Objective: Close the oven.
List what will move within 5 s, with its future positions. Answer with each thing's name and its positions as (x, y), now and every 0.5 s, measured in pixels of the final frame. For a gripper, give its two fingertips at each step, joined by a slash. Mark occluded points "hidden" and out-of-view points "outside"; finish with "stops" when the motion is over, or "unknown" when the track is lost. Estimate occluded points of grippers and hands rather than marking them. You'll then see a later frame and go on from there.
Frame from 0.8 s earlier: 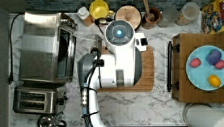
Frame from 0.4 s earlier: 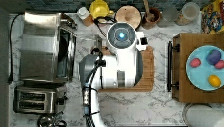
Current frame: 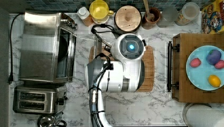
glass toaster oven door: (86, 59) (86, 59) (86, 59) (86, 59) (86, 59) (86, 59) (86, 59) (86, 59) (86, 59) (84, 58) (79, 57)
gripper: (118, 54)/(115, 52) (113, 58)/(111, 57) (113, 59)/(110, 59) (109, 61)/(107, 60) (102, 62)/(100, 61) (102, 63)/(100, 62) (101, 63)/(99, 62) (101, 62)/(99, 62) (100, 61)/(98, 61) (96, 60)/(94, 59) (87, 55)/(84, 55)

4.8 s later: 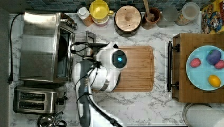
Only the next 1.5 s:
glass toaster oven door: (82, 58) (76, 57) (70, 56) (65, 55)
gripper: (92, 57)/(89, 57) (72, 52)/(69, 52) (57, 53)/(54, 53) (65, 53)/(62, 53)

